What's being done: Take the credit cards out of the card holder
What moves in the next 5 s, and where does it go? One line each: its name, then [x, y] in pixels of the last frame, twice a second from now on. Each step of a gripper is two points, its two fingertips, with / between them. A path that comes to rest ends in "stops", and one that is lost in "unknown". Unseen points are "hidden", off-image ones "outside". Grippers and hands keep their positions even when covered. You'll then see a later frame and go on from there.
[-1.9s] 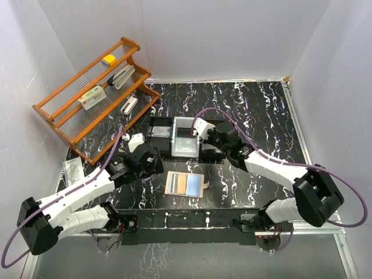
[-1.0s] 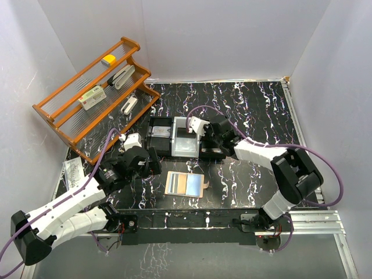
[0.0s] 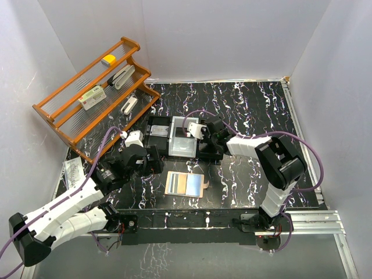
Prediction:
robot's left gripper: [144, 166]/[163, 163] [146, 167]/[165, 165] [148, 169]/[167, 167] [149, 169]/[168, 167] [144, 168]/[163, 164] [138, 168]/[157, 163] [135, 170]/[155, 164] stops
robot's right gripper: [211, 134]/[212, 131] [209, 134]/[211, 126] [204, 126]/[213, 115] [205, 120]/[223, 116] [200, 148]/[212, 150] [183, 171]/[197, 170] [177, 182]/[191, 181] [171, 181]/[183, 180] [172, 181]/[184, 181] [176, 181]/[182, 181] [173, 175]/[185, 175]

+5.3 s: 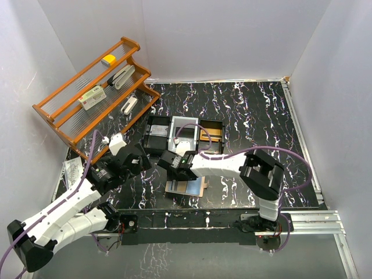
robot's left gripper: [130, 169]/[148, 161] [132, 170]/[151, 162] [135, 170]/[154, 162] [157, 177]/[170, 174] [174, 184]/[182, 184] [179, 187]/[182, 187] [180, 188]/[183, 188] [185, 185]/[190, 185] [186, 181]/[192, 182] [170, 177]/[180, 176] [175, 178]/[184, 178]
robot's right gripper: [174, 177]/[186, 176] [175, 177]/[187, 177] [176, 177]/[185, 178] [179, 179]/[188, 180] [178, 179]/[187, 180] [178, 178]/[187, 180] [177, 174]/[191, 177] [187, 166]/[203, 171] [198, 168]/[209, 173] [188, 174]/[194, 176] [192, 178]/[198, 180]

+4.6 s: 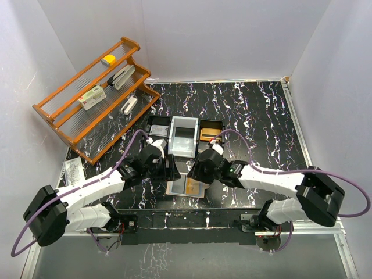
robot's left gripper: [169, 177]/[180, 176] [178, 179]/[187, 179] [184, 183]/[190, 183] [186, 185]/[189, 185] [186, 186]/[189, 186] [187, 187]/[189, 186] [187, 187]/[189, 186] [188, 187]/[188, 187] [184, 185]/[184, 185] stops
robot's right gripper: [189, 175]/[194, 177] [192, 178]/[197, 180] [191, 178]/[197, 180] [191, 178]/[197, 180] [194, 180]/[201, 182] [194, 177]/[202, 180] [195, 183]/[201, 185] [196, 184]/[200, 185] [196, 184]/[200, 185] [192, 181]/[197, 183] [188, 181]/[192, 183]

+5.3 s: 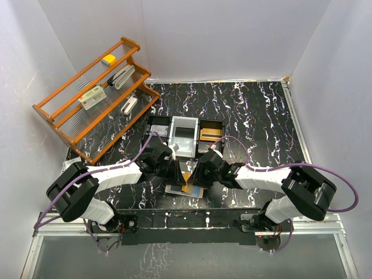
orange credit card: [187, 183] [183, 179] [180, 170] [176, 165] [183, 163] [185, 162] [187, 161] [192, 151] [204, 134] [208, 131] hidden
robot's left gripper: [186, 183]/[186, 183] [181, 180]/[181, 180] [177, 172]/[177, 172] [175, 165]/[175, 165] [179, 164]/[179, 164] [180, 164]/[180, 164] [178, 166]/[180, 165] [160, 162]/[173, 158] [151, 162]/[166, 158] [150, 164]/[165, 160] [151, 165]/[167, 161]
robot's right gripper: [188, 181]/[192, 183] [188, 180]/[195, 182] [185, 169]/[197, 172] [190, 162]/[197, 165] [186, 164]/[189, 166] [187, 161]/[187, 161] [190, 163]/[190, 163] [194, 152]/[194, 152] [207, 133]/[207, 133] [215, 125]/[215, 125] [211, 128]/[211, 128]

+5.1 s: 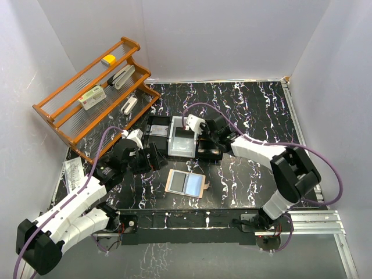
robot's left gripper: [151, 166]/[167, 162] [151, 162]/[167, 159] [153, 162]/[169, 159] [157, 168]/[172, 165] [162, 172]/[174, 170] [166, 174]/[174, 172] [168, 179]/[174, 178] [171, 183]/[173, 182] [171, 179]/[175, 178] [175, 184]/[177, 184] [170, 182]/[173, 182]
robot's right gripper: [210, 128]/[210, 128] [207, 134]/[207, 133] [206, 136]/[207, 131] [199, 125]/[208, 118] [192, 165]/[197, 167] [183, 176]/[186, 178] stops

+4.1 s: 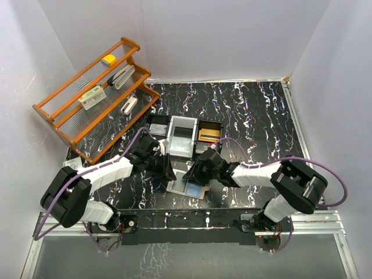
robot's right gripper: [184, 178]/[188, 180] [184, 179]/[186, 180] [183, 179]/[185, 181] [183, 177]/[187, 180] [185, 178]/[188, 180] [184, 178]/[187, 180] [185, 181]/[186, 182] [185, 181]/[185, 181] [188, 184]/[189, 184] [189, 185]/[189, 185] [186, 183]/[187, 183]

